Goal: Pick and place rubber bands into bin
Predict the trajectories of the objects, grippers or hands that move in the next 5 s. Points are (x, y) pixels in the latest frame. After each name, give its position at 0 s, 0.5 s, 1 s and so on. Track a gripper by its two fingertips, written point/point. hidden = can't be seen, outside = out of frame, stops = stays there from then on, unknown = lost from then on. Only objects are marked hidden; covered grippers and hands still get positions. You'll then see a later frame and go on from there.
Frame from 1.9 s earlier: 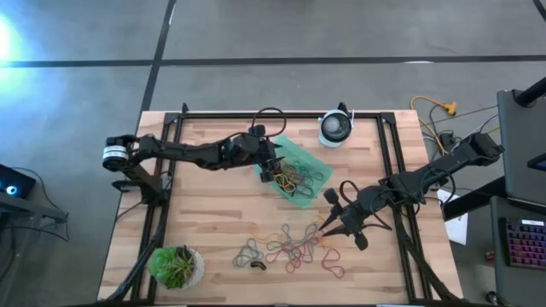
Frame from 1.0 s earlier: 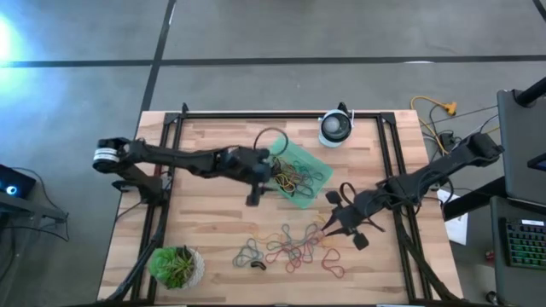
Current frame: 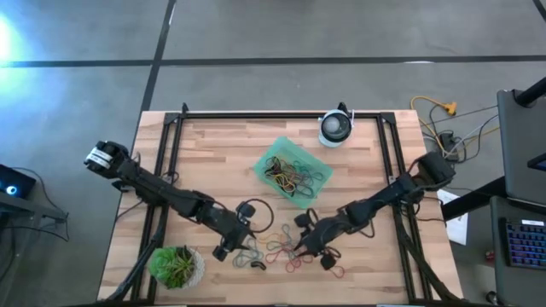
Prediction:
green rubber band: (299, 251) (299, 251) (299, 251) (299, 251) (299, 251) (298, 251) (298, 251) (298, 253) (298, 251) (298, 215) (293, 175)
robot's right gripper: (297, 255)/(295, 251) (297, 256)/(295, 252) (297, 256)/(295, 252) (297, 254)/(295, 251) (297, 254)/(295, 251) (295, 256)/(294, 252) (296, 255)/(295, 254) (295, 257)/(295, 257) (297, 251)/(297, 251) (296, 209)/(296, 209) (288, 164)/(288, 164)

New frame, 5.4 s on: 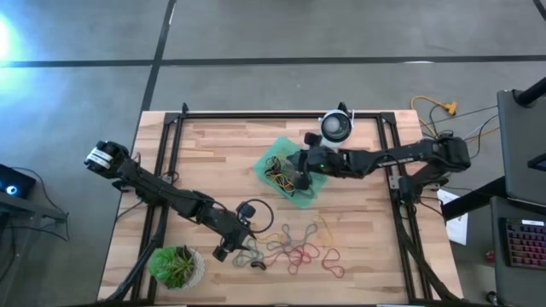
robot's left gripper: (256, 239)/(250, 249) (256, 239)/(250, 249) (256, 234)/(251, 244) (260, 220)/(257, 230) (260, 221)/(258, 230) (253, 220)/(252, 229) (260, 227)/(257, 237) (266, 232)/(264, 241) (269, 236)/(266, 245) (268, 235)/(265, 244) (265, 231)/(264, 240)
robot's right gripper: (288, 158)/(288, 158) (290, 160)/(292, 153) (301, 160)/(303, 153) (322, 188)/(322, 181) (330, 229)/(328, 221) (326, 244)/(323, 237) (324, 251)/(321, 245) stops

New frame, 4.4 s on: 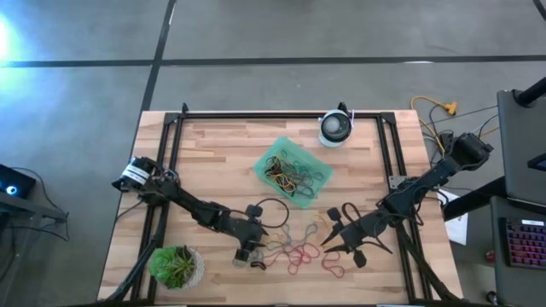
robot's left gripper: (268, 235)/(265, 244) (265, 231)/(264, 240) (264, 232)/(263, 240) (263, 236)/(263, 236) (266, 235)/(266, 235) (267, 236)/(267, 237) (273, 233)/(271, 240) (274, 234)/(271, 241) (278, 237)/(276, 245) (277, 240)/(276, 241) (278, 239)/(278, 239)

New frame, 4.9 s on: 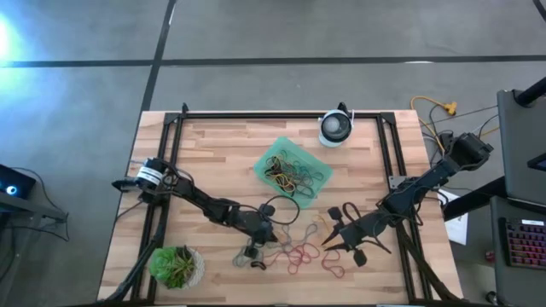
yellow rubber band: (270, 236) (274, 222) (279, 207) (282, 191) (282, 171) (286, 173) (290, 180) stops
robot's left gripper: (278, 239)/(278, 239) (280, 238)/(280, 238) (287, 213)/(287, 213) (289, 176)/(289, 176) (289, 154)/(289, 154) (294, 162)/(294, 162) (301, 158)/(302, 165) (282, 187)/(281, 195) (256, 234)/(253, 241) (252, 248)/(248, 255) (251, 253)/(248, 260)
robot's right gripper: (325, 249)/(322, 245) (325, 249)/(323, 245) (325, 249)/(323, 245) (325, 249)/(323, 245) (325, 249)/(323, 245) (325, 249)/(323, 245) (325, 249)/(323, 245) (326, 248)/(324, 244) (316, 247)/(315, 243) (299, 258)/(298, 254) (286, 269)/(284, 265)

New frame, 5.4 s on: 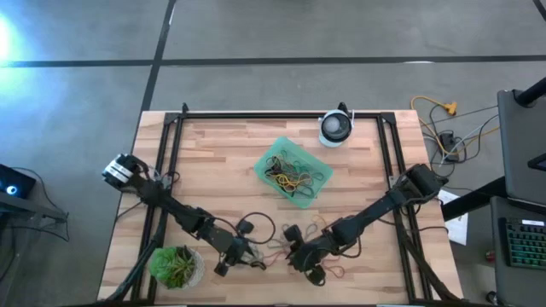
bundled black band: (258, 265) (262, 264) (266, 259) (276, 220) (283, 183) (286, 164) (289, 156) stops
robot's left gripper: (254, 258)/(251, 265) (260, 263)/(257, 270) (263, 257)/(262, 257) (274, 220)/(274, 220) (279, 169)/(279, 169) (279, 164)/(280, 172) (274, 187)/(273, 197) (268, 211)/(265, 221) stops
robot's right gripper: (288, 264)/(286, 260) (299, 261)/(297, 257) (301, 262)/(299, 258) (304, 259)/(302, 255) (304, 259)/(303, 255) (305, 258)/(304, 254) (306, 251)/(305, 247) (301, 252)/(300, 245) (299, 253)/(297, 245) (299, 250)/(299, 250) (300, 249)/(300, 249)

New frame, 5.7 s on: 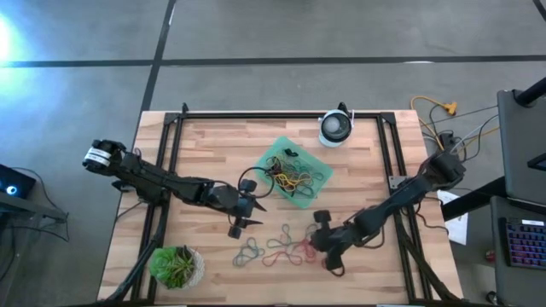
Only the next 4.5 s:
red rubber band: (308, 252) (308, 252) (308, 252) (308, 252) (312, 252) (310, 224) (305, 198) (302, 186) (301, 179) (302, 179)
robot's right gripper: (311, 243)/(311, 243) (311, 244)/(311, 243) (311, 244)/(311, 243) (310, 244)/(310, 244) (310, 245)/(310, 244) (305, 217)/(305, 217) (299, 172)/(299, 172) (306, 171)/(308, 166) (306, 197)/(306, 190) (304, 244)/(302, 238)

